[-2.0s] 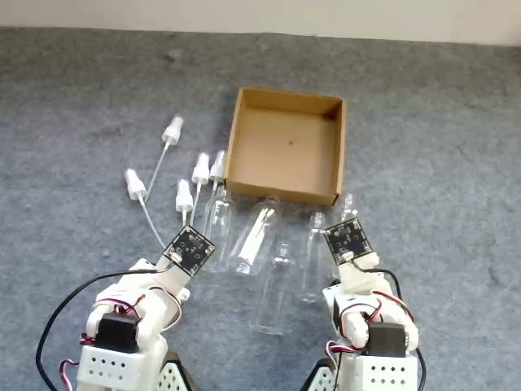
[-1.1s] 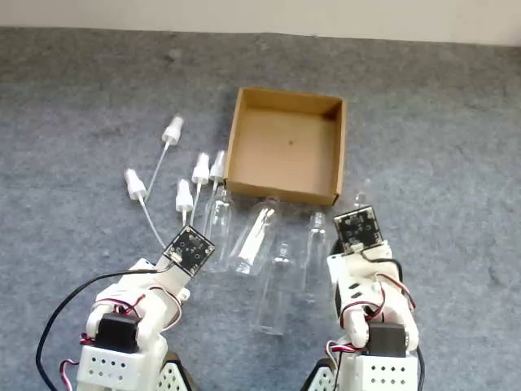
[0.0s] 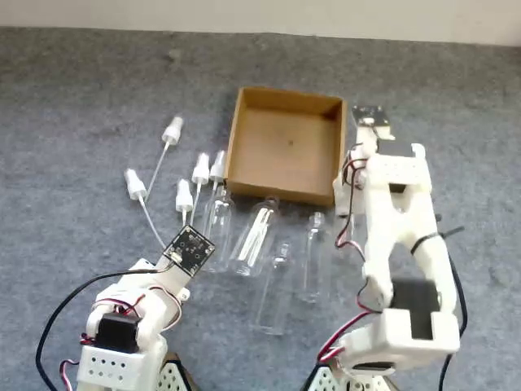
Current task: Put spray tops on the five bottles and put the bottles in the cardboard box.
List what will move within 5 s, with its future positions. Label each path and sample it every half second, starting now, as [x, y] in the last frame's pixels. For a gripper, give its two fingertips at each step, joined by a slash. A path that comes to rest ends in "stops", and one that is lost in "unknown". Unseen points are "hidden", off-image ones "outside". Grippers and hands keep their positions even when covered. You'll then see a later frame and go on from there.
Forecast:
clear plastic bottle: [353, 225] [373, 229] [433, 244] [433, 244] [433, 244] hidden hidden hidden hidden hidden hidden
left gripper: [173, 262]/[179, 266] [170, 261]/[178, 265] [150, 250]/[164, 258] [98, 215]/[120, 228] [85, 181]/[105, 184] [157, 195]/[130, 193] [152, 194]/[125, 192] [150, 194]/[123, 192] [149, 195]/[122, 194] stops
right gripper: [343, 217]/[374, 213] [361, 229]/[389, 229] [420, 248]/[447, 252] [424, 252]/[447, 255] [424, 252]/[447, 255] [426, 247]/[447, 251] [423, 235]/[457, 236] [427, 224]/[460, 228] [452, 223]/[482, 231] [476, 224]/[505, 236] outside

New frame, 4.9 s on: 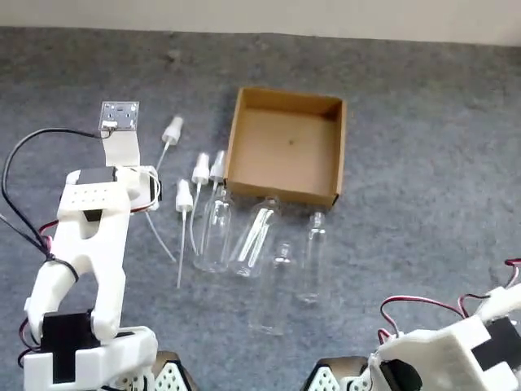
right gripper: outside outside outside outside [453, 237]/[484, 249] [410, 204]/[443, 215] [403, 215]/[435, 219] [403, 216]/[435, 219] [401, 221]/[434, 223] [403, 227]/[437, 230] [408, 226]/[444, 230]

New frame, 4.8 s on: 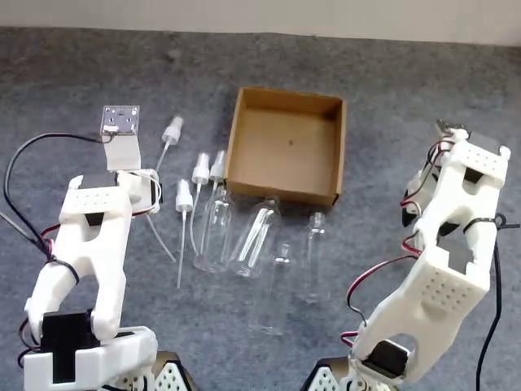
clear plastic bottle: hidden hidden hidden hidden hidden [460, 228] [459, 225] [457, 222] [451, 220] stops
right gripper: [409, 228]/[443, 233] [407, 222]/[445, 225] [406, 217]/[444, 218] [411, 214]/[446, 215] [421, 217]/[455, 220] [432, 219]/[464, 224] [437, 210]/[470, 217] [441, 200]/[476, 209] [436, 200]/[467, 207] [432, 200]/[461, 205] [430, 209]/[459, 214]

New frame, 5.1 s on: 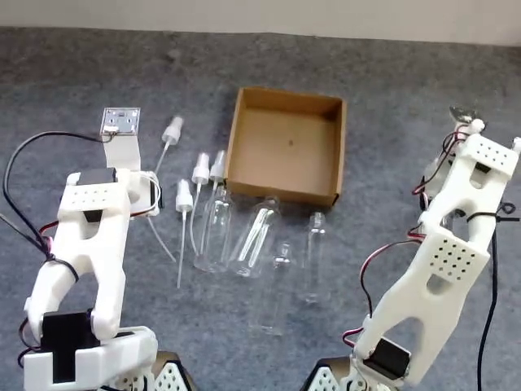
clear plastic bottle: [448, 218] [448, 208] [444, 204] [415, 266] [409, 262] [405, 261] [328, 240] [257, 240] [240, 263] [238, 263] [244, 260]
white spray top with tube: [144, 204] [144, 204] [144, 204] [144, 204] [141, 207] [132, 202] [107, 168] [114, 148] [137, 156] [157, 182] [200, 201]
left gripper: [152, 203]/[122, 200] [152, 203]/[122, 200] [147, 187]/[116, 184] [154, 179]/[122, 183] [141, 184]/[118, 189] [135, 179]/[117, 183] [113, 139]/[91, 144] [120, 119]/[87, 126] [140, 122]/[102, 139] [161, 156]/[126, 169] [207, 183]/[174, 188]
right gripper: [429, 211]/[458, 216] [436, 195]/[462, 201] [425, 188]/[456, 196] [399, 246]/[429, 248] [392, 244]/[422, 245] [388, 242]/[418, 243] [307, 229]/[335, 221] [230, 232]/[259, 217] [205, 250]/[235, 237] [205, 250]/[235, 237] [216, 252]/[245, 236]

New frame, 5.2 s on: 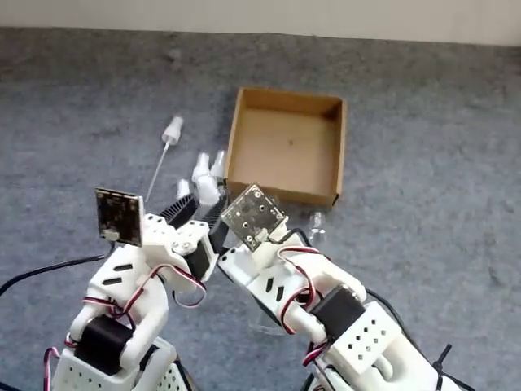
clear plastic bottle: [247, 259] [250, 251] [251, 227] [251, 192] [243, 172] [238, 168] [251, 140] [257, 108] [256, 105] stops
white spray top with tube: [217, 209] [225, 211] [234, 188] [243, 150] [240, 127] [235, 123] [253, 98] [257, 74] stops
left gripper: [225, 194]/[193, 195] [233, 196]/[198, 195] [234, 196]/[196, 192] [229, 195]/[191, 188] [232, 201]/[193, 182] [243, 206]/[200, 177] [223, 186]/[187, 172] [189, 170]/[170, 167] stops
right gripper: [221, 253]/[249, 235] [225, 248]/[255, 230] [226, 216]/[259, 201] [224, 167]/[262, 156] [216, 142]/[255, 132] [213, 147]/[251, 136] [230, 117]/[266, 113] [239, 81]/[270, 79] [237, 79]/[269, 78] [235, 76]/[268, 76] [236, 71]/[271, 72]

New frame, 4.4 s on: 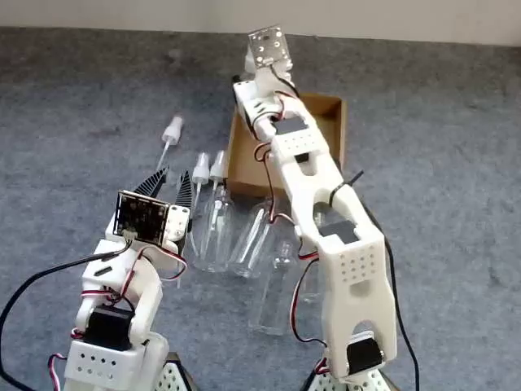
clear plastic bottle: [314, 259] [314, 259] [314, 259] [314, 259] [314, 259] [314, 259] [314, 259] [328, 258] [377, 249] [410, 241] [410, 239]
left gripper: [187, 169]/[168, 166] [187, 169]/[168, 166] [187, 169]/[168, 166] [187, 169]/[168, 166] [187, 169]/[168, 166] [172, 174]/[152, 168] [152, 180]/[130, 171] [143, 183]/[120, 174] [155, 160]/[133, 152] [172, 137]/[152, 129] [176, 141]/[158, 134]
right gripper: [235, 77]/[268, 77] [236, 72]/[270, 73] [237, 67]/[273, 69] [243, 71]/[281, 72] [273, 109]/[309, 104] [288, 170]/[321, 164] [299, 237]/[330, 232] [318, 262]/[345, 255] [362, 254]/[391, 250] [393, 244]/[422, 242] [394, 242]/[423, 239]

